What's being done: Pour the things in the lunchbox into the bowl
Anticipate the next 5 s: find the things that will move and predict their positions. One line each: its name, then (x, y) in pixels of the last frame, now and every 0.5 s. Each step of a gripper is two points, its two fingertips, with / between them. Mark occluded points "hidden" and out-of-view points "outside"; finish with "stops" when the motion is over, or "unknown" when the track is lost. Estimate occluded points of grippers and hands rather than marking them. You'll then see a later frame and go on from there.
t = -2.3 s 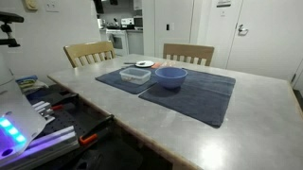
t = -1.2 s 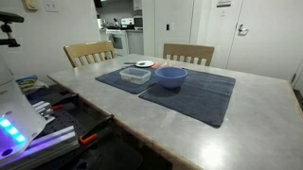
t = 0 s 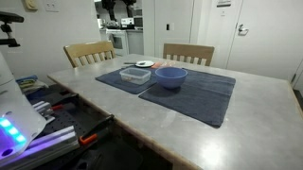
clear plastic lunchbox: (135, 76) (135, 76) (135, 76) (135, 76) (135, 76) (135, 76) (135, 76) (137, 74) (144, 61) (149, 52) (153, 48)
small brown snack pieces: (130, 78) (130, 78) (130, 78) (130, 78) (130, 78) (130, 78) (129, 78) (132, 75) (140, 62) (146, 53) (149, 49)
gripper: (131, 17)/(114, 20) (136, 34)/(121, 33) (135, 51)/(122, 48) (132, 63)/(120, 59) (129, 71)/(117, 66) (127, 74)/(116, 70) (125, 74)/(121, 73) (127, 70)/(126, 70) (133, 57)/(132, 57) (139, 45)/(137, 44) (140, 41)/(139, 41)

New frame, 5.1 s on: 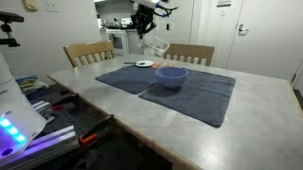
clear plastic lunchbox: (153, 47) (155, 47) (155, 47) (155, 49) (154, 50) (154, 50) (155, 50) (157, 45) (161, 46) (163, 46) (164, 46)
small brown snack pieces: (150, 48) (157, 53) (158, 55) (158, 57) (158, 58) (158, 59) (157, 59) (160, 54) (162, 55) (164, 55) (165, 55)
gripper: (141, 40)/(139, 40) (143, 39)/(141, 38) (143, 39)/(142, 38) (143, 40)/(142, 39) (143, 42)/(142, 41) (143, 42)/(142, 41) (142, 41)/(141, 40) (146, 32)/(145, 31) (152, 32)/(151, 30) (157, 31)/(156, 30) (160, 30)/(159, 28)

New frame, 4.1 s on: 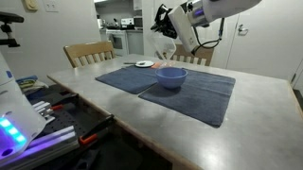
clear plastic lunchbox: (161, 46) (163, 46) (164, 46) (165, 46) (166, 45) (167, 44) (168, 45) (168, 44) (167, 42) (163, 41) (159, 41)
gripper: (153, 32)/(152, 31) (157, 31)/(156, 30) (160, 30)/(160, 28) (162, 31)/(162, 29) (164, 30)/(164, 28) (165, 29)/(165, 27) (166, 29)/(166, 28) (167, 29)/(167, 27) (167, 27)/(167, 25) (161, 24)/(161, 22) (156, 24)/(156, 23)

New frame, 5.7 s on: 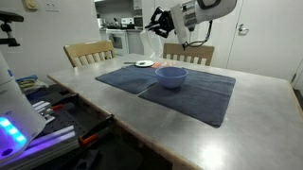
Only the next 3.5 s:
clear plastic lunchbox: (151, 43) (148, 47) (146, 51) (143, 55) (141, 59) (141, 64) (141, 70) (141, 73)
gripper: (146, 32)/(145, 30) (142, 36)/(141, 35) (139, 42)/(139, 41) (134, 47)/(133, 46) (132, 51)/(131, 50) (132, 55)/(131, 54) (134, 62)/(133, 61) (137, 63)/(132, 60)

